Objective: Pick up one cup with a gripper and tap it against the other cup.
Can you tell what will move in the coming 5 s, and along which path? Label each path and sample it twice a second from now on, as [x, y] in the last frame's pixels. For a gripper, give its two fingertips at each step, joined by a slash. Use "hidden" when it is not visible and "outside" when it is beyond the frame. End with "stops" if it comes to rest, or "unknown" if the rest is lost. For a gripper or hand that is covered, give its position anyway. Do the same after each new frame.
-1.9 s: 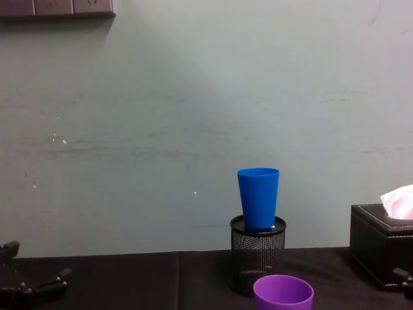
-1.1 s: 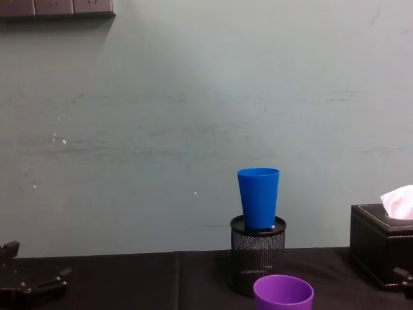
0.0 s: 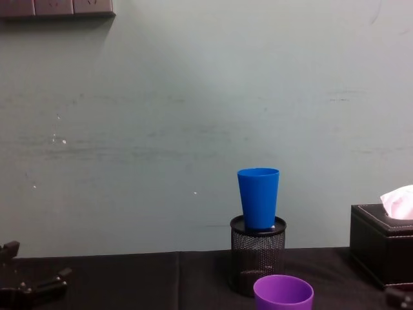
purple plastic cup: [283, 309] [283, 309] [283, 309] [283, 309] [283, 309] [283, 309] [283, 309] [283, 308] [281, 260] [284, 216] [283, 218]
robot's right gripper: [388, 296]/outside outside/[358, 304] outside/[325, 302] outside/[312, 298] outside/[298, 285] outside/[295, 282] [263, 308]/[291, 285] [264, 301]/[289, 278] [262, 244]/[286, 225] [265, 199]/[289, 185] [264, 201]/[288, 187]

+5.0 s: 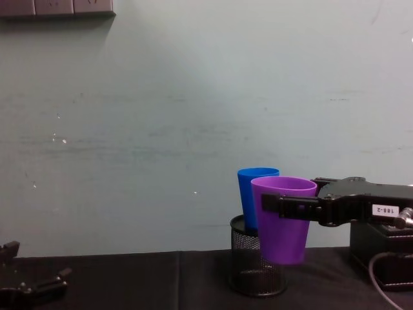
purple plastic cup: [283, 218] [284, 219] [284, 219] [284, 219] [284, 219] [284, 219] [284, 219] [282, 219] [265, 218] [263, 213] [261, 208]
robot's right gripper: [264, 201]/[288, 187] [264, 201]/[289, 187] [264, 201]/[289, 187] [264, 201]/[289, 187] [264, 201]/[289, 187] [264, 201]/[289, 187] [264, 201]/[289, 187] [262, 202]/[286, 187] [247, 202]/[272, 190] [244, 202]/[270, 191] [243, 195]/[270, 186]

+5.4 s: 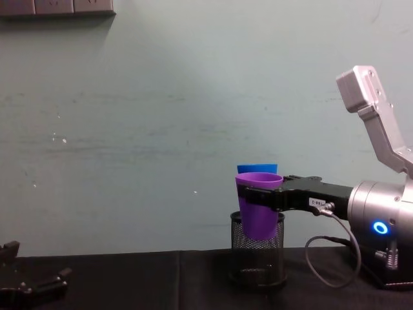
purple plastic cup: [259, 205] [260, 203] [259, 203] [259, 203] [259, 203] [259, 203] [259, 203] [259, 203] [259, 203] [259, 204] [257, 214]
robot's right gripper: [241, 189]/[268, 180] [242, 188]/[269, 179] [241, 188]/[268, 180] [241, 188]/[268, 180] [241, 188]/[268, 180] [241, 188]/[268, 180] [241, 188]/[268, 180] [241, 188]/[268, 180] [241, 188]/[268, 180] [241, 188]/[268, 180] [237, 198]/[264, 187]

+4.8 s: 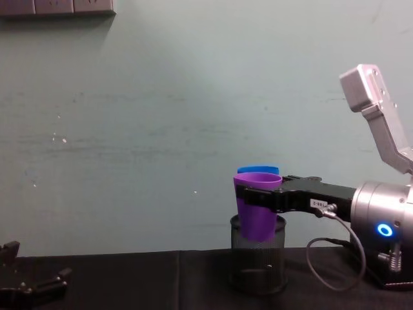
purple plastic cup: [257, 205] [263, 227] [280, 249] [291, 280] [295, 298] [294, 307] stops
robot's right gripper: [239, 190]/[266, 181] [241, 213]/[268, 201] [259, 234]/[286, 216] [269, 268]/[297, 246] [276, 287]/[303, 262] [272, 300]/[300, 274] [271, 309]/[299, 283] outside/[297, 288] outside/[297, 292] outside/[297, 294] outside/[304, 290]

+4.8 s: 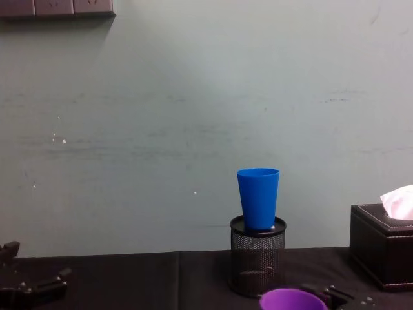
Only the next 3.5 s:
robot's right gripper: outside/[301, 292] outside/[303, 290] [268, 279]/[308, 246] [317, 235]/[366, 216] [354, 263]/[410, 245] [354, 269]/[409, 251] stops

